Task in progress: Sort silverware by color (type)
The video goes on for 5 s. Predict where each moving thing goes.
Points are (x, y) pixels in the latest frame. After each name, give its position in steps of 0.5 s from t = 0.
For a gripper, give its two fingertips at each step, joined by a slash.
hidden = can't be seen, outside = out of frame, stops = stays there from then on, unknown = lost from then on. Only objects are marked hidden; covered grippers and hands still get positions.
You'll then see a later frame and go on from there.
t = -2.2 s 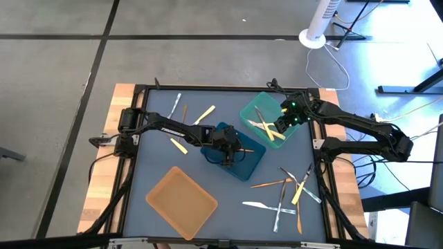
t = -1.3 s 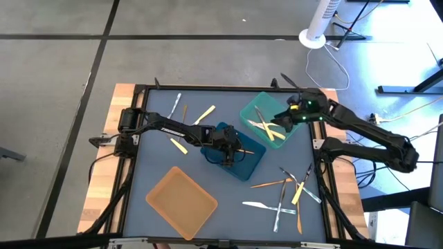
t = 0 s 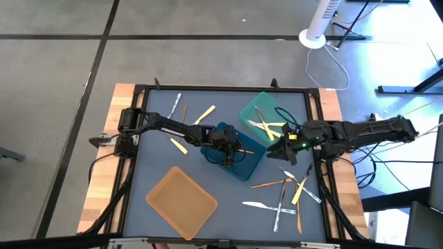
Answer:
robot's right gripper: (267, 156)/(267, 151) (269, 163)/(269, 157) (273, 173)/(272, 167) (281, 190)/(279, 182) (295, 196)/(293, 188) (297, 195)/(294, 186) (302, 195)/(296, 186) stops

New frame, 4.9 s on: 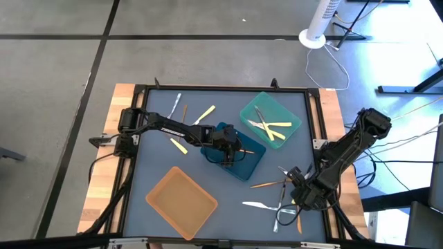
yellow-handled knife: (301, 187) (300, 185) (297, 184) (293, 183) (290, 176) (288, 161) (283, 147) (277, 137) (270, 127) (266, 121) (263, 120)
robot's left gripper: (240, 147)/(240, 150) (240, 147)/(240, 150) (240, 147)/(240, 150) (240, 147)/(240, 150) (240, 147)/(240, 150) (240, 147)/(240, 150) (240, 147)/(240, 150) (240, 147)/(240, 149) (244, 144)/(244, 147) (252, 132)/(252, 135) (256, 123)/(257, 130)
robot's right gripper: (301, 194)/(296, 187) (299, 192)/(298, 190) (298, 195)/(296, 193) (293, 190)/(291, 188) (284, 182)/(283, 180) (284, 168)/(283, 166) (281, 147)/(280, 145) (277, 135)/(275, 132) (266, 128)/(266, 125) (263, 123)/(263, 120) (261, 123)/(261, 120)

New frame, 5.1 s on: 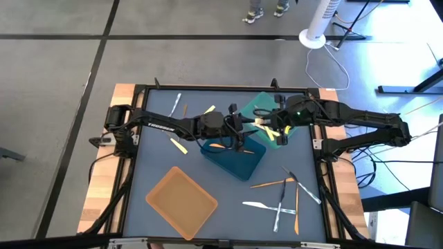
robot's left gripper: (257, 121)/(258, 129) (260, 118)/(261, 128) (260, 119)/(262, 129) (260, 121)/(261, 125) (260, 121)/(261, 125) (260, 121)/(261, 125) (264, 111)/(264, 115) (265, 109)/(266, 112) (264, 115)/(264, 118) stops
robot's right gripper: (261, 123)/(261, 121) (259, 126)/(259, 123) (255, 127)/(255, 124) (256, 127)/(255, 124) (255, 128)/(255, 123) (263, 126)/(263, 115) (280, 118)/(282, 107) (284, 117)/(286, 106) stops

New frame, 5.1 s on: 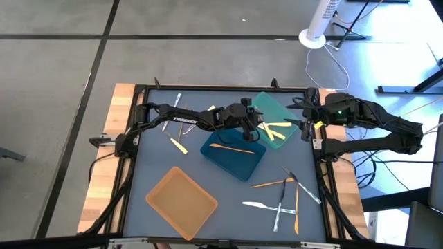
yellow-handled knife: (261, 118) (263, 119) (273, 120) (278, 119) stops
robot's left gripper: (263, 114)/(263, 120) (268, 113)/(269, 120) (270, 110)/(270, 117) (270, 110)/(270, 117) (267, 103)/(269, 110) (250, 100)/(251, 108) (225, 108)/(225, 115) (199, 119)/(198, 126) (185, 123)/(187, 129) (181, 128)/(184, 132) (178, 132)/(183, 136)
robot's right gripper: (285, 119)/(287, 108) (285, 119)/(287, 108) (285, 119)/(287, 108) (285, 119)/(287, 108) (285, 120)/(287, 109) (286, 120)/(288, 109) (284, 129)/(283, 119) (278, 132)/(278, 121) (273, 133)/(273, 122) stops

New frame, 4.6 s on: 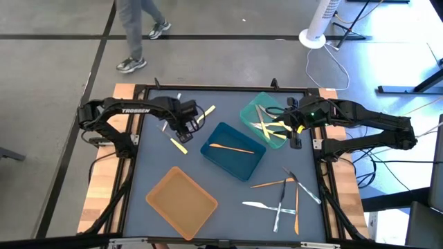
copper knife: hidden hidden hidden hidden hidden (183, 123) (186, 123) (192, 118) (198, 111) (218, 101) (236, 94)
robot's left gripper: (181, 129)/(184, 134) (178, 133)/(183, 136) (177, 133)/(181, 136) (178, 134)/(183, 136) (178, 134)/(182, 137) (179, 135)/(181, 136) (180, 135)/(180, 136) (181, 134)/(182, 134) (191, 123)/(191, 123) (213, 113)/(214, 114) (232, 111)/(232, 112)
robot's right gripper: (273, 133)/(273, 122) (273, 133)/(273, 122) (273, 133)/(273, 122) (273, 133)/(273, 122) (273, 133)/(273, 122) (273, 133)/(273, 122) (273, 133)/(273, 122) (273, 133)/(273, 122) (273, 133)/(273, 122) (262, 126)/(262, 116) (250, 118)/(252, 108)

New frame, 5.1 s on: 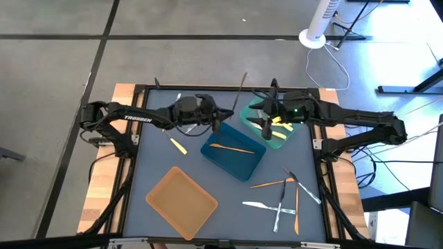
copper knife: (238, 95) (240, 105) (240, 111) (239, 113) (240, 113) (239, 113) (237, 120) (240, 125) (242, 129) (236, 136) (229, 141)
robot's left gripper: (233, 112)/(233, 113) (236, 117)/(236, 118) (237, 121)/(237, 122) (237, 121)/(237, 122) (237, 121)/(237, 122) (237, 121)/(237, 122) (236, 120)/(237, 125) (231, 129)/(232, 134) (225, 135)/(226, 141) (209, 136)/(211, 141) (201, 133)/(203, 138)
robot's right gripper: (247, 117)/(249, 107) (240, 117)/(242, 107) (238, 119)/(240, 109) (233, 125)/(233, 115) (233, 122)/(233, 118) (233, 121)/(233, 120) (235, 123)/(235, 123) (242, 131)/(242, 130) (242, 135)/(242, 135) (238, 146)/(238, 146) (240, 157)/(240, 156)

